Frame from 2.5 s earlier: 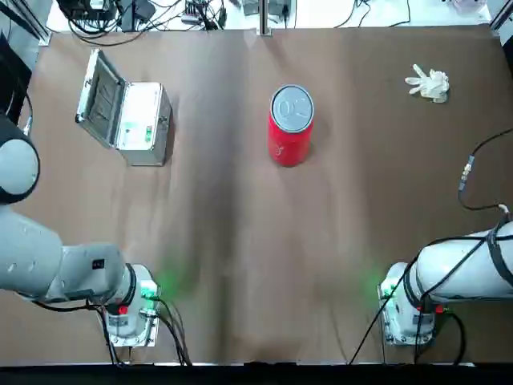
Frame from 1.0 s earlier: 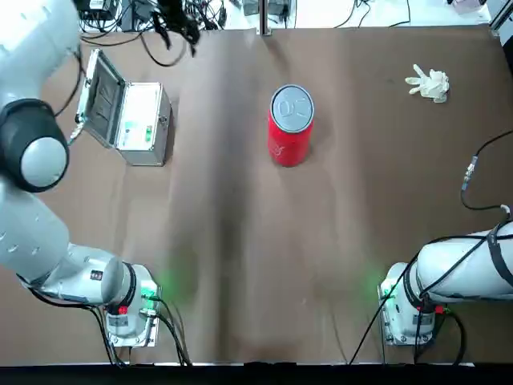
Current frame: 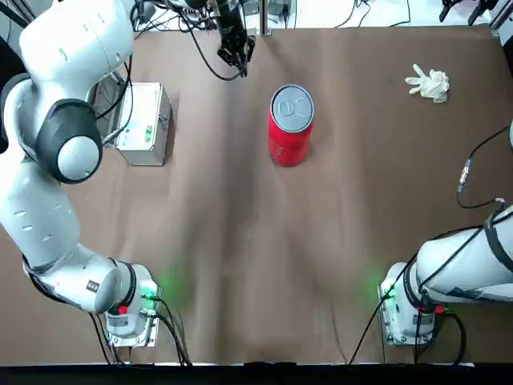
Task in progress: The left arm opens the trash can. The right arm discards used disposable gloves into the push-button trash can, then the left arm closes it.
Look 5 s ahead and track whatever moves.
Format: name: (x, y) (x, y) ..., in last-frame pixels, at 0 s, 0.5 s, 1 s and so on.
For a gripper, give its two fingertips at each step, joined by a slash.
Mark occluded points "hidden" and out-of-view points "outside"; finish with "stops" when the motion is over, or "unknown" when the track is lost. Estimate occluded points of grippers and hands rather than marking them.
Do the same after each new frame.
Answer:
left gripper: (241, 76)/(245, 77) (275, 78)/(278, 79) (294, 88)/(298, 89) (302, 95)/(305, 96) (303, 99)/(306, 100) (301, 101)/(305, 102) stops
right gripper: (441, 22)/(469, 25) (438, 39)/(464, 43) (433, 55)/(456, 59) (427, 67)/(449, 71) (423, 77)/(445, 81) (422, 83)/(444, 86) (421, 84)/(442, 88) (423, 85)/(440, 88) (426, 85)/(439, 88) (429, 85)/(437, 87) (431, 85)/(435, 86)

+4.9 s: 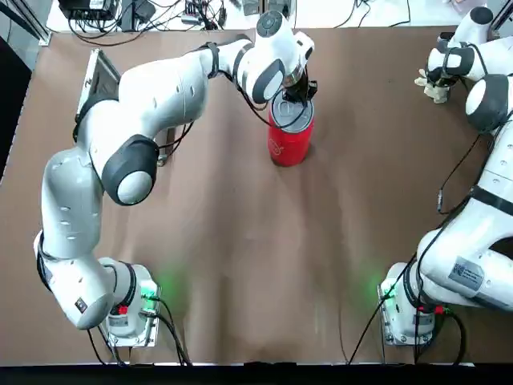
white disposable glove: (434, 86) (434, 87) (429, 89) (428, 84) (421, 78) (398, 75) (355, 88) (326, 95) (318, 94) (309, 93) (303, 95)
left gripper: (302, 105)/(305, 106) (301, 102)/(305, 103) (298, 98)/(303, 98) (274, 79)/(292, 73) (236, 60)/(263, 52) (179, 39)/(207, 36) (143, 28)/(170, 26) outside outside outside outside
right gripper: (431, 85)/(435, 87) (432, 84)/(436, 86) (426, 81)/(430, 83) (429, 70)/(433, 72) (423, 61)/(427, 63) (400, 59)/(404, 61) (357, 68)/(361, 69) (326, 80)/(330, 82) (317, 80)/(321, 82) (308, 80)/(311, 81) (301, 82)/(305, 83)

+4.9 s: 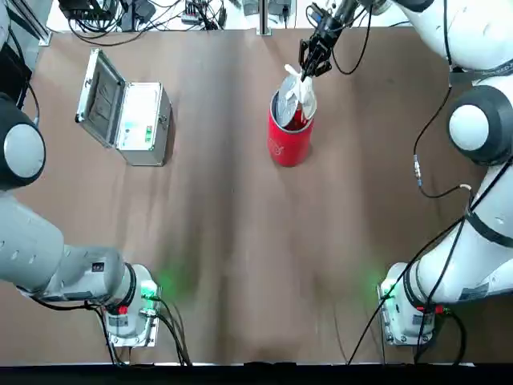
white disposable glove: (302, 92) (304, 102) (303, 111) hidden hidden hidden hidden hidden hidden hidden hidden
left gripper: outside outside outside outside outside outside outside (116, 19)/(143, 18) (120, 22)/(147, 20) (146, 41)/(165, 40) (181, 66)/(187, 66)
right gripper: (301, 79)/(305, 81) (301, 89)/(305, 90) (300, 95)/(304, 96) (297, 95)/(306, 101) (301, 89)/(313, 99) (330, 63)/(347, 74) (369, 30)/(392, 39) outside outside outside outside

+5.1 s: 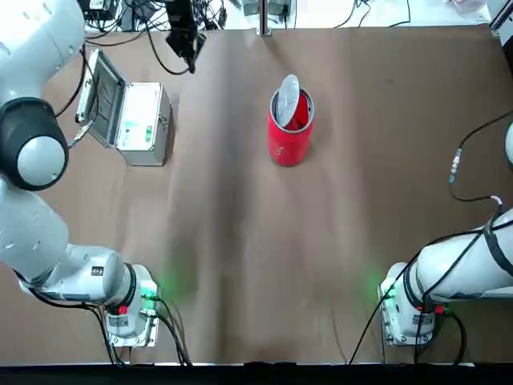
left gripper: (190, 72)/(193, 73) (217, 77)/(220, 78) (243, 82)/(246, 82) (266, 85)/(270, 86) (280, 79)/(283, 80) (291, 83)/(294, 84) (302, 89)/(305, 89) (304, 99)/(307, 99) (306, 110)/(309, 110) stops

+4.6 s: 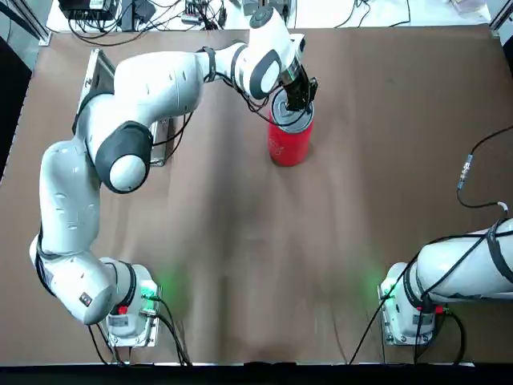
left gripper: (306, 111)/(309, 111) (306, 112)/(309, 112) (306, 113)/(309, 113) (303, 101)/(307, 101) (300, 90)/(304, 89) (296, 78)/(300, 76) (270, 62)/(286, 49) (209, 44)/(234, 33) (165, 29)/(191, 22) outside outside

